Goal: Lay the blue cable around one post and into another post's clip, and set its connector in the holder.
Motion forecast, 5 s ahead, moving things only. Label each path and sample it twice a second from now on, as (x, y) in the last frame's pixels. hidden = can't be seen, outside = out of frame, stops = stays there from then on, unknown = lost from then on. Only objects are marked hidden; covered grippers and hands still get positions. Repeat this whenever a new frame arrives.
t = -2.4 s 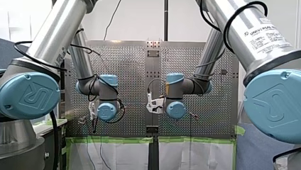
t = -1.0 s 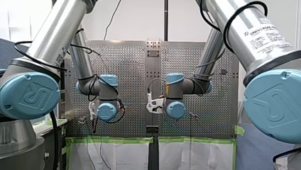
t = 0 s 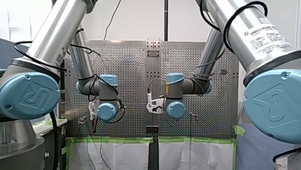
robot's left gripper: (118, 103) (118, 103) (118, 103) (118, 103) (118, 103) (118, 103) (117, 109) (116, 110) (116, 110) (114, 108) (109, 100)
robot's right gripper: (163, 101) (163, 101) (163, 101) (163, 101) (163, 101) (163, 101) (163, 101) (163, 101) (168, 116) (169, 116) (169, 104)

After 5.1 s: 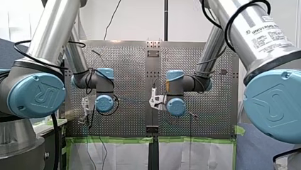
blue cable: (100, 136) (101, 129) (98, 122) (95, 115) (94, 108) (89, 101) (82, 94) (81, 91) (81, 91) (81, 93) (83, 94)
robot's left gripper: (109, 98) (107, 86) (100, 76) (97, 62) (93, 49) (90, 41) (86, 39) (81, 38) (76, 41) (79, 49) (82, 55)
robot's right gripper: (168, 100) (161, 80) (157, 67) (151, 62) (145, 58) (142, 53) (139, 46) (138, 35) (138, 33) (138, 42) (141, 46)

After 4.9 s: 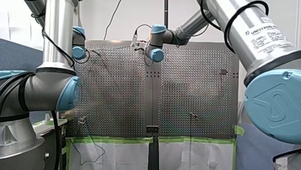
blue cable: (83, 94) (85, 95) (87, 96) (89, 94) (91, 92) (94, 91) (96, 89) (100, 85) (105, 82) (110, 80) (117, 78)
robot's left gripper: (82, 54) (84, 60) (88, 61) (91, 62) (89, 65) (90, 67) (90, 69) stops
robot's right gripper: (140, 45) (143, 48) (145, 53) (147, 66) (156, 72) (166, 79) (177, 84) (191, 90) (202, 95) (213, 106) (222, 120)

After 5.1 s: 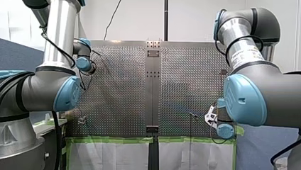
blue cable: (118, 78) (121, 80) (125, 85) (124, 90) (122, 94) (121, 96) stops
robot's left gripper: (92, 70) (92, 70) (92, 70) (91, 70) (91, 70) (91, 70) (90, 71) (84, 72) (85, 62) (82, 44) (90, 25)
robot's right gripper: (223, 120) (231, 121) (242, 129) (232, 129) (219, 128) (218, 131) stops

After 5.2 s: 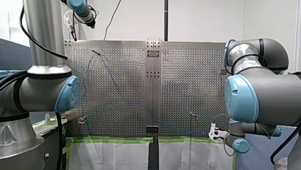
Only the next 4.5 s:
robot's left gripper: (92, 23) (92, 38) (91, 38) (91, 42) (88, 45) (88, 45) (88, 45) (88, 45) (90, 42) (98, 41)

